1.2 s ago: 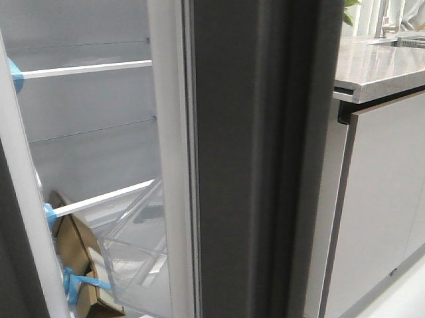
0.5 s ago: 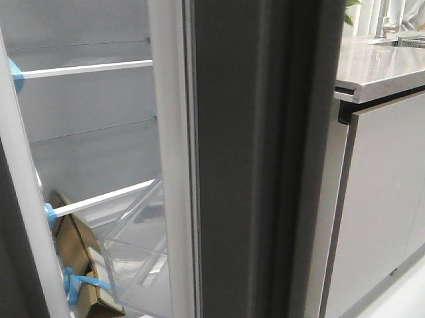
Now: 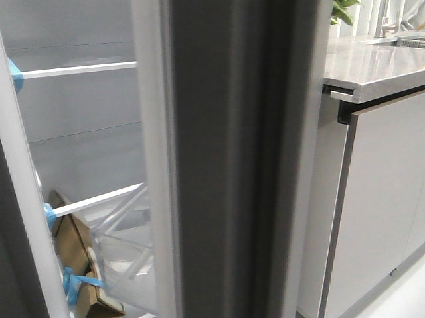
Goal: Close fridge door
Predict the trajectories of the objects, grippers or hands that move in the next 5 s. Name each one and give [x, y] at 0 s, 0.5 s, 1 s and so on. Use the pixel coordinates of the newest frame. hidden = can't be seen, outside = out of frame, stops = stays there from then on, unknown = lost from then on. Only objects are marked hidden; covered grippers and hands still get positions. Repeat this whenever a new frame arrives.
dark gray fridge door: [221, 159] [198, 156] [175, 154] [169, 154] [163, 154] stops

